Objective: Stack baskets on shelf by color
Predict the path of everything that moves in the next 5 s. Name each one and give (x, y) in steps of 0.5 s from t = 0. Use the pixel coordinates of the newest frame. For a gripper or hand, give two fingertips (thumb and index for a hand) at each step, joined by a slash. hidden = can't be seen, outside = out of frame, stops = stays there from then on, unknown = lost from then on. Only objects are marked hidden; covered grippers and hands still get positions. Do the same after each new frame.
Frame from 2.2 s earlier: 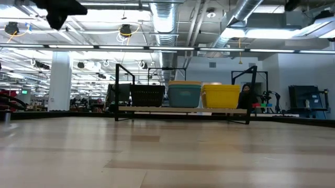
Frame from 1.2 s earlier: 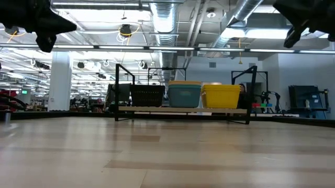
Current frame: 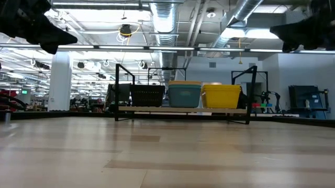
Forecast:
robot's left gripper: (77, 41)/(77, 41) (82, 48)/(82, 48) (68, 37)/(67, 37) (74, 41)/(74, 41) stops

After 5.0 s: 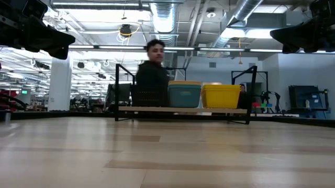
light orange plastic basket: (185, 92) (185, 92) (185, 92) (185, 92) (185, 92) (185, 92) (185, 92) (181, 77) (178, 76) (180, 83) (183, 91)
cardboard shipping box: hidden hidden (247, 91) (275, 91) (296, 91) (298, 90) (278, 87) stops
hand on the left: outside outside (208, 66)/(213, 72) outside outside (207, 83)/(201, 86) (190, 83)/(186, 85) (183, 74)/(178, 75) (180, 73)/(175, 74) (185, 77)/(180, 78) (191, 81)/(187, 83)
hand on the right: outside outside (262, 97)/(255, 103) (294, 98)/(286, 106) (319, 100)/(311, 109) (323, 99)/(316, 109) (302, 98)/(292, 105) stops

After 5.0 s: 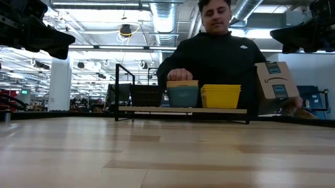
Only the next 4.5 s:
teal plastic basket stack: (183, 97) (183, 78) (185, 96) stops
light orange plastic basket: (183, 91) (182, 72) (185, 86) (187, 92) stops
cardboard shipping box: (276, 87) (275, 86) (277, 86) (300, 93) (313, 97) hidden (311, 103) hidden hidden hidden
hand on the left: (191, 81)/(187, 83) (187, 65)/(182, 65) (191, 76)/(186, 78) outside outside outside outside outside outside outside
hand on the right: (300, 97)/(291, 105) (299, 96)/(289, 103) (300, 97)/(291, 104) (318, 107)/(308, 112) outside outside outside outside outside outside

